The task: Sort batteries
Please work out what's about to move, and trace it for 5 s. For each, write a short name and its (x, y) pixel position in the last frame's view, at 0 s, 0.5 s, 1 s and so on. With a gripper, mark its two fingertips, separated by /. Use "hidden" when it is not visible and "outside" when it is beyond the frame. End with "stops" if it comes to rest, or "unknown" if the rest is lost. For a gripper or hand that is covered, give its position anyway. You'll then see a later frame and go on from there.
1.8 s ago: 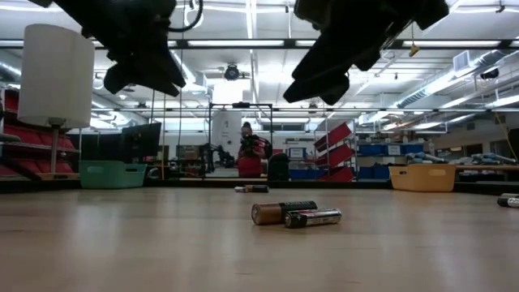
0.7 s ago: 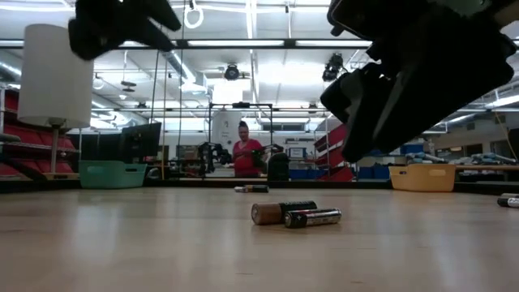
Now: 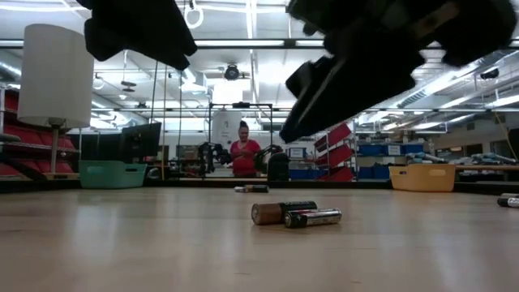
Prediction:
silver and black Energizer battery: (313, 218) (313, 218) (313, 218) (313, 218) (313, 218) (316, 219) (318, 219) (318, 220) (317, 220) (365, 225) (470, 235)
copper and black Duracell battery: (284, 213) (284, 213) (284, 213) (284, 213) (284, 213) (295, 214) (298, 214) (297, 214) (297, 214) (284, 211) (257, 207)
robot's left gripper: (187, 67)/(194, 53) (190, 66)/(198, 52) (189, 68)/(196, 54) (185, 70)/(193, 56) (186, 70)/(193, 56) (186, 71)/(192, 58) (182, 74)/(188, 61) (178, 76)/(185, 63) (176, 78)/(183, 64) (162, 88)/(167, 76) (186, 44)/(189, 18)
robot's right gripper: (305, 131)/(288, 137) (284, 165)/(269, 168) (289, 184)/(274, 183) (342, 182)/(314, 180) (328, 197)/(306, 192) (341, 210)/(318, 204) (344, 217)/(320, 209) (345, 214)/(318, 207) (345, 216)/(344, 216) (338, 221)/(335, 220) (310, 99)/(309, 100)

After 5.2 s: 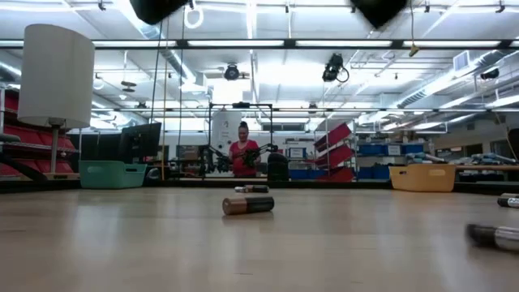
silver and black Energizer battery: (505, 238) (491, 242) (448, 238) (513, 238) (497, 237) (460, 231) (457, 233) (457, 233) (432, 227) (407, 221) (346, 205)
copper and black Duracell battery: (248, 205) (233, 203) (234, 203) (247, 205) (250, 206) (249, 205) (243, 204) (237, 204) stops
robot's left gripper: outside (426, 68)/outside (386, 147)/(450, 115) (433, 158)/(516, 121) (481, 255)/outside (372, 223)/(424, 244) (389, 184)/(430, 206) (468, 175)/outside (490, 283)/outside (428, 219)/(428, 219) (363, 141)/(364, 141)

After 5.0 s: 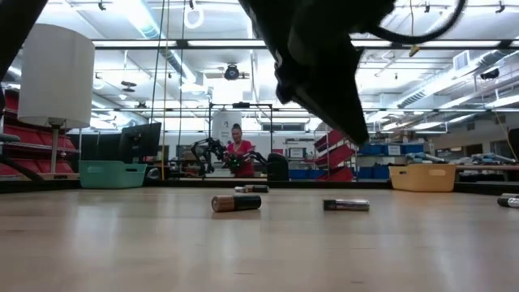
silver and black Energizer battery: (346, 205) (339, 200) (334, 198) (332, 197) (334, 198) (336, 194) (338, 190) (345, 172) (374, 139) (392, 119) hidden
robot's left gripper: (363, 141)/(364, 141) (287, 92)/(287, 92) (216, 52)/(216, 52) (201, 70)/(201, 70) (206, 67)/(206, 67) (206, 66)/(207, 66) (208, 56)/(208, 56) (208, 56)/(208, 56) (215, 49)/(215, 48) stops
robot's right gripper: outside (442, 87)/(430, 92) (340, 158)/(340, 160) (319, 161)/(319, 164) (325, 179)/(324, 182) (323, 209)/(322, 209) (324, 210)/(323, 210) (332, 179)/(332, 179) (373, 141)/(374, 141) (407, 124)/(409, 123) (406, 133)/(415, 125)

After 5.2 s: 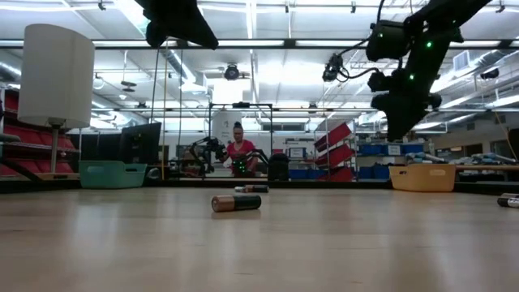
copper and black Duracell battery: (516, 198) (516, 198) (516, 198) (516, 198) (516, 198) (517, 198) (517, 197) (506, 191) (457, 160) hidden hidden
robot's left gripper: (217, 46)/(217, 46) (217, 46)/(217, 46) (226, 34)/(226, 34) (225, 35)/(226, 35) (225, 35)/(225, 35) (225, 36)/(225, 35) (225, 36)/(225, 35) (224, 37)/(225, 36) (228, 49)/(229, 48) (269, 15)/(274, 6) outside
robot's right gripper: (392, 141)/(400, 137) (412, 138)/(417, 142) (506, 156)/(515, 163) outside outside outside outside outside (481, 175)/(482, 176) (349, 71)/(350, 74) outside

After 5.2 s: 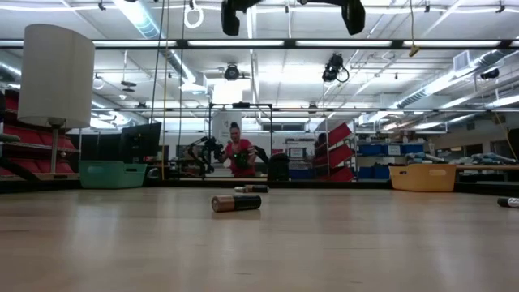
copper and black Duracell battery: hidden hidden hidden (271, 40) (176, 116) hidden hidden hidden hidden hidden hidden
robot's left gripper: outside outside outside (287, 36)/(290, 33) (174, 122)/(176, 123) (125, 156)/(128, 159) (148, 157)/(155, 159) (210, 110)/(215, 105) (246, 118)/(256, 105) (260, 159)/(284, 142) (261, 201)/(287, 194)
robot's right gripper: outside outside outside (303, 5)/(308, 27) (316, 11)/(321, 29) outside/(329, 9) (334, 16)/(338, 33) (385, 82)/(387, 97) (363, 34)/(362, 56) (380, 17)/(375, 42) (388, 12)/(382, 39)

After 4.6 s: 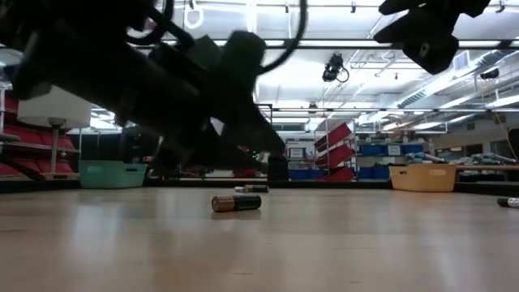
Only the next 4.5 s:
copper and black Duracell battery: (236, 204) (236, 204) (236, 204) (239, 204) (248, 206) (251, 207) (248, 206) hidden hidden hidden
robot's left gripper: (258, 167)/(285, 151) (262, 200)/(282, 195) (266, 209)/(266, 208) (265, 152)/(267, 152) (261, 174)/(277, 166) (257, 223)/(277, 222) (257, 237)/(261, 237) (264, 164)/(268, 162) (186, 102)/(190, 101) (122, 119)/(127, 121)
robot's right gripper: (382, 16)/(377, 42) (390, 11)/(383, 39) (394, 14)/(386, 41) (395, 16)/(387, 42) (392, 12)/(385, 39) (392, 13)/(385, 40) (392, 13)/(385, 40) (385, 12)/(380, 40) (362, 24)/(362, 49) (310, 41)/(316, 58)

